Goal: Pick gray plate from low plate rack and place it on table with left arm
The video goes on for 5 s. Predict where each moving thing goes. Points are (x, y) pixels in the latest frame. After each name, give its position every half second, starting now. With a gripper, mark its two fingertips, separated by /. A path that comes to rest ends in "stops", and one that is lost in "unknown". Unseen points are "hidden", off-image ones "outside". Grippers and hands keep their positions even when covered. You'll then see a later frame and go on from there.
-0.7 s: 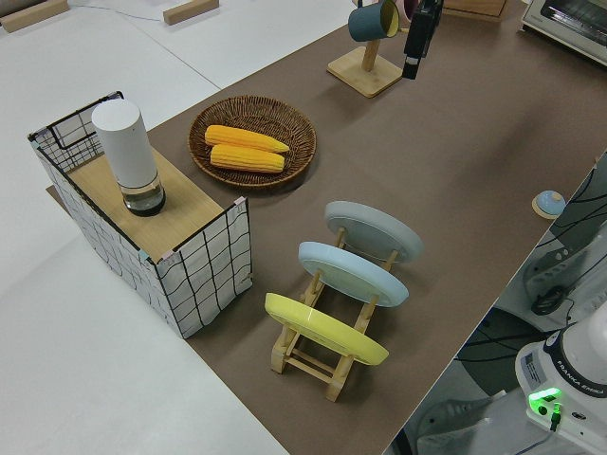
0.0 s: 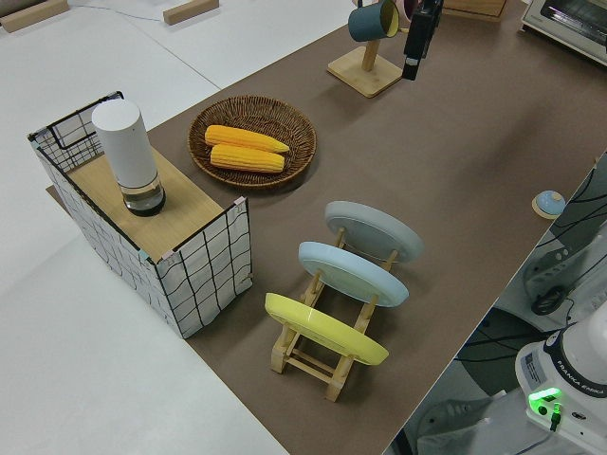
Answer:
gray plate: (374, 231) (374, 231) (374, 231) (374, 231) (374, 231) (374, 231) (374, 231) (374, 231) (377, 215) (388, 197) (402, 179)
black robot gripper: (409, 79)/(417, 64) (404, 87)/(412, 73) (391, 112)/(403, 100) (375, 146)/(392, 137) (359, 179)/(381, 173) (357, 196)/(375, 191) (360, 208)/(370, 202) (363, 220)/(366, 213) (367, 202)/(370, 195) (378, 189)/(381, 183) (391, 179)/(394, 173)

